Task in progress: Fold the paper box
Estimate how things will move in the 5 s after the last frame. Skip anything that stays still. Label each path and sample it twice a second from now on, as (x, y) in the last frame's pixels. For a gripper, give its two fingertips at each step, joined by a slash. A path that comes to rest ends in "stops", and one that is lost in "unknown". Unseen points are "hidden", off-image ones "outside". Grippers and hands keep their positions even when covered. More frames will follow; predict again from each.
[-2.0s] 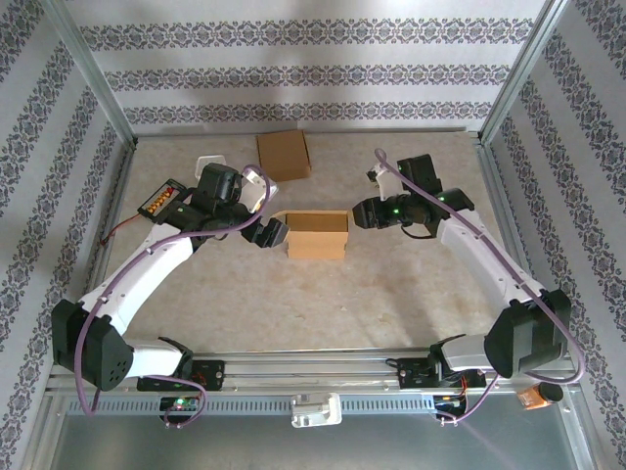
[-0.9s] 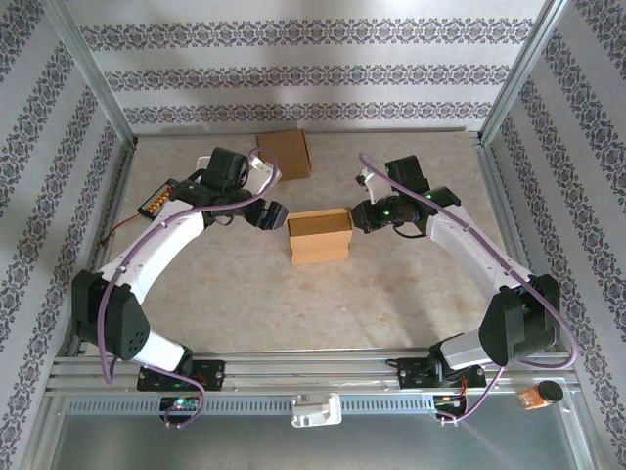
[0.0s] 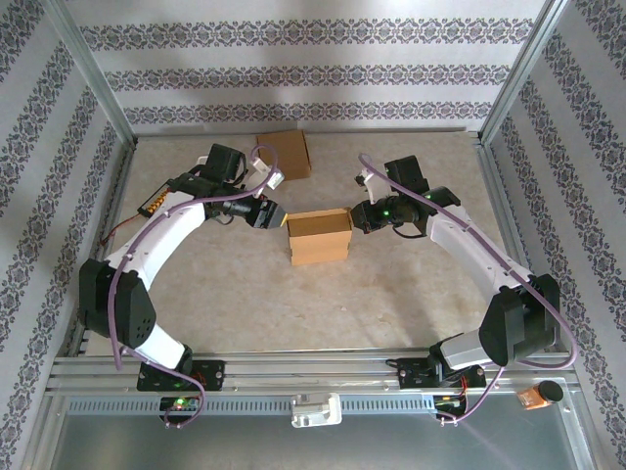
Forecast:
robot's left gripper: (276, 211)/(285, 218) (280, 218)/(283, 220) (285, 213)/(286, 213) (287, 219)/(288, 219) (288, 219)/(288, 219) (288, 219)/(288, 219) (289, 221)/(289, 221) (291, 222)/(291, 222) (291, 221)/(291, 221) (292, 214)/(292, 214) (293, 210)/(293, 210)

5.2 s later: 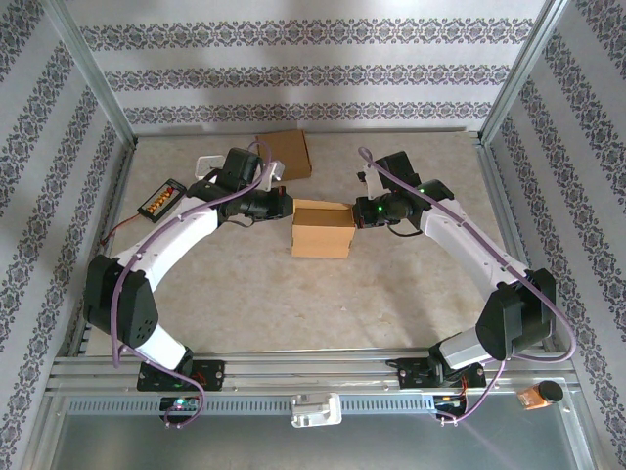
robot's left gripper: (295, 210)/(295, 210) (291, 211)/(291, 211) (290, 211)/(291, 211) (287, 219)/(292, 219) (280, 211)/(288, 211) (276, 198)/(284, 195) (280, 203)/(290, 198) (284, 204)/(290, 202) (281, 215)/(286, 213) (275, 211)/(286, 206) (281, 217)/(287, 215)
robot's right gripper: (355, 217)/(355, 217) (354, 218)/(354, 218) (353, 218)/(353, 218) (349, 219)/(355, 219) (349, 209)/(363, 209) (349, 199)/(359, 207) (344, 205)/(351, 211) (344, 209)/(349, 213) (341, 216)/(348, 220) (345, 207)/(355, 212) (344, 216)/(348, 218)

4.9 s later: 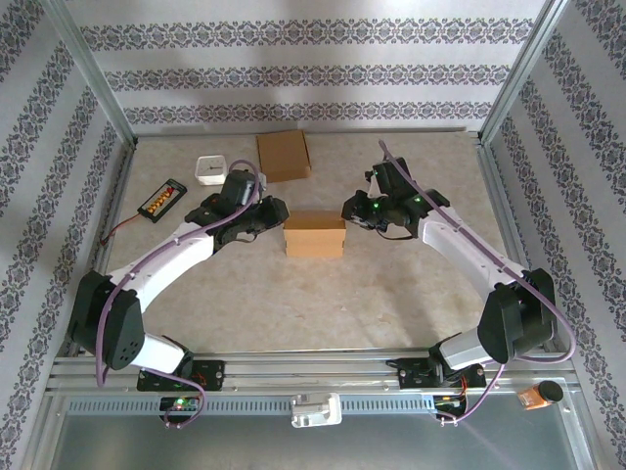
brown cardboard box: (315, 233) (315, 233) (315, 233) (315, 233) (315, 232) (315, 232) (315, 231) (316, 231) (316, 234) (322, 247) (327, 267)
robot's left gripper: (281, 215)/(286, 213) (276, 218)/(289, 213) (281, 220)/(288, 218) (277, 223)/(288, 219) (283, 223)/(287, 221) (275, 225)/(287, 221) (280, 223)/(286, 221) (279, 226)/(292, 222) (283, 228)/(287, 227) (284, 234)/(288, 233) (266, 269)/(283, 265)
robot's right gripper: (344, 215)/(347, 217) (343, 204)/(354, 208) (342, 218)/(347, 220) (343, 217)/(353, 222) (344, 223)/(345, 224) (344, 212)/(352, 214) (342, 219)/(345, 220) (342, 210)/(351, 212) (340, 214)/(346, 216) (344, 223)/(350, 224) (364, 261)/(388, 263)

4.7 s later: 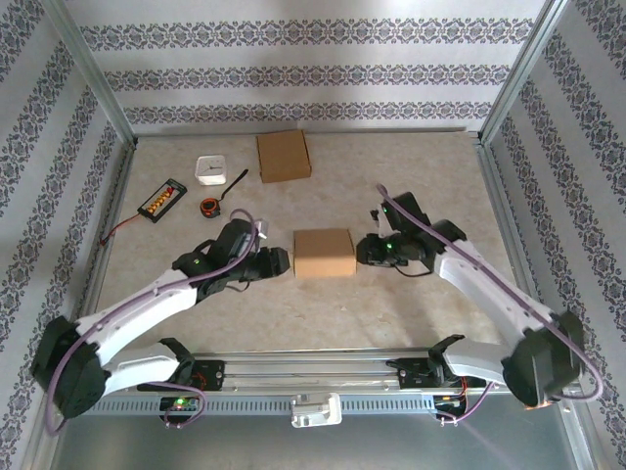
brown cardboard box: (325, 253) (329, 276) (343, 258) (354, 187) (351, 165) stops
robot's left gripper: (276, 263)/(288, 261) (281, 282)/(301, 279) (317, 265)/(328, 263) (333, 188)/(342, 186) (323, 166)/(336, 163) (313, 150)/(336, 147) (247, 178)/(283, 184) (195, 225)/(233, 228) (175, 238)/(211, 238) (181, 217)/(213, 216) (183, 221)/(215, 220)
robot's right gripper: (359, 255)/(367, 256) (357, 273)/(378, 277) (358, 264)/(370, 268) (370, 185)/(382, 190) (358, 162)/(374, 169) (363, 130)/(393, 139) (406, 184)/(443, 188) (410, 217)/(444, 220) (405, 215)/(437, 215) stops

